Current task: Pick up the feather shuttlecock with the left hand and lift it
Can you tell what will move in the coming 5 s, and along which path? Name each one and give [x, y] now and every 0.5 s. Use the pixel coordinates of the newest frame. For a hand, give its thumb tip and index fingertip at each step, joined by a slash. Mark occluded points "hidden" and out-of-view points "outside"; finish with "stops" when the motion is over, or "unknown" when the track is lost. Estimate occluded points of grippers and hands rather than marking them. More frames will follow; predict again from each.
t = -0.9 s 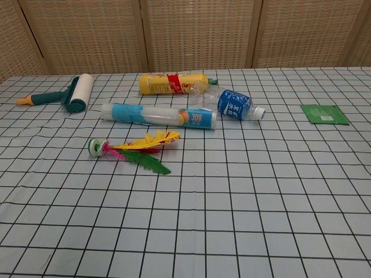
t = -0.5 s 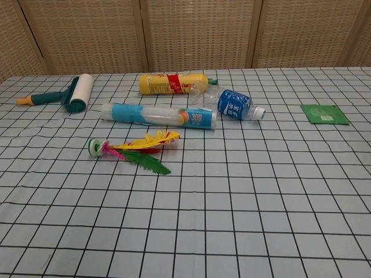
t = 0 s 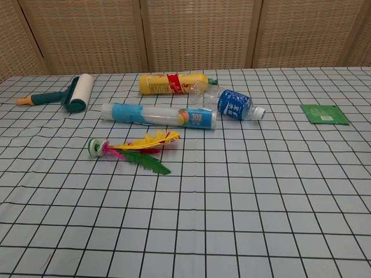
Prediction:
colorful feather shuttlecock: [134, 150] [134, 150] [134, 150] [134, 150] [135, 150] [135, 151] [135, 145] [136, 126] [130, 108] [114, 122] [92, 133]
left robot hand: outside outside [60, 134]/[79, 94] [121, 145]/[135, 118] [133, 159]/[145, 137] [132, 158]/[141, 142] [130, 150]/[138, 139] [126, 131]/[134, 119] [111, 119]/[123, 104] [94, 135]/[107, 113] [79, 147]/[85, 125]

